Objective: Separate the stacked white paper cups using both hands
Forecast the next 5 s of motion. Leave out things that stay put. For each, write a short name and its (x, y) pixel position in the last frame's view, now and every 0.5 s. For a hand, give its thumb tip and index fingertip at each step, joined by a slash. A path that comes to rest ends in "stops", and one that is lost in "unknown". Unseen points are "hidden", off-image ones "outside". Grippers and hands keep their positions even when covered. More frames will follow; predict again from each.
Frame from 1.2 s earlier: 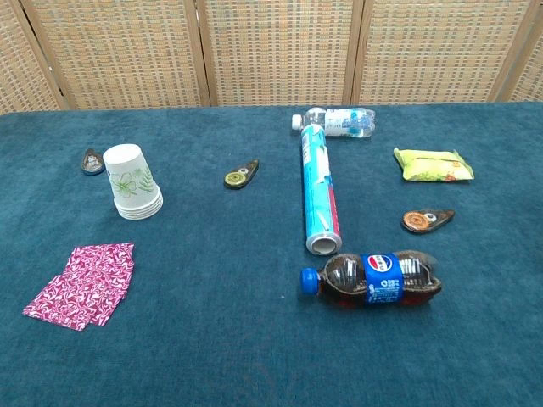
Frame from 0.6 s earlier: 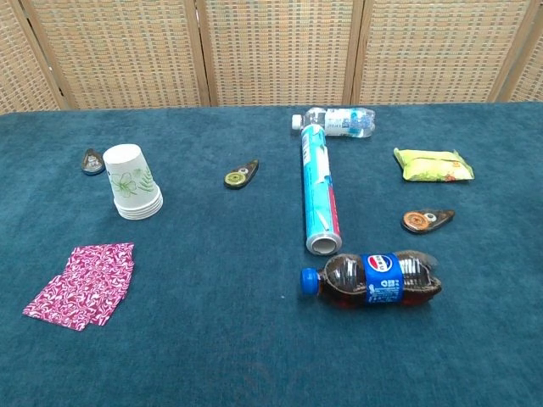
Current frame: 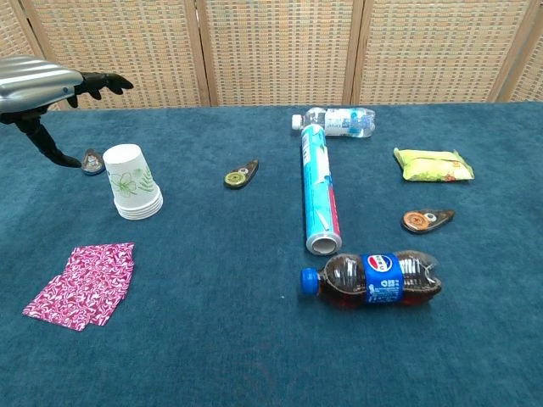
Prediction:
outer white paper cups with green leaf print: (132, 178) (132, 178) (129, 174) (145, 135) (214, 97) (305, 86) (350, 92) (358, 98) (359, 96) stops
inner white paper cups with green leaf print: (134, 185) (134, 185) (132, 181) (152, 141) (224, 101) (316, 88) (361, 93) (369, 100) (370, 97) (370, 91) (370, 91)
left robot hand: (81, 165)/(132, 86) (111, 182)/(154, 128) (112, 179)/(139, 143) (128, 141)/(141, 104) (196, 100)/(193, 65) (287, 87)/(274, 60) (333, 93)/(316, 70) (342, 100)/(325, 78) (343, 102)/(325, 81) stops
right robot hand: outside outside outside outside outside (499, 83)/(451, 8) (452, 93)/(412, 30) (409, 98)/(381, 47) (400, 89)/(382, 54) (398, 79)/(389, 63) (398, 80)/(395, 70)

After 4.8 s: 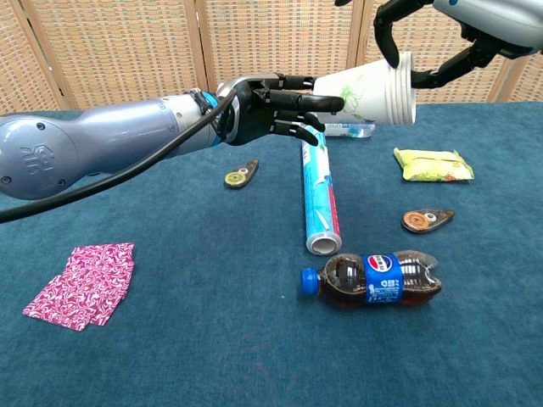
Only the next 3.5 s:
outer white paper cups with green leaf print: (358, 92) (357, 93) (328, 86) (238, 76) (145, 117) (119, 176) (123, 181) (123, 181)
inner white paper cups with green leaf print: (370, 91) (369, 92) (397, 82) (476, 71) (506, 132) (512, 171) (526, 231) (526, 234)
left robot hand: (344, 104)/(325, 83) (344, 104)/(324, 81) (312, 96)/(294, 77) (220, 81)/(211, 51) (127, 121)/(139, 87) (98, 173)/(127, 128) (54, 131)/(81, 42) outside
right robot hand: (398, 79)/(395, 68) (398, 82)/(395, 72) (423, 69)/(421, 58) (520, 57)/(518, 44) (540, 124)/(538, 111) (533, 168)/(499, 152) (541, 123)/(475, 49) outside

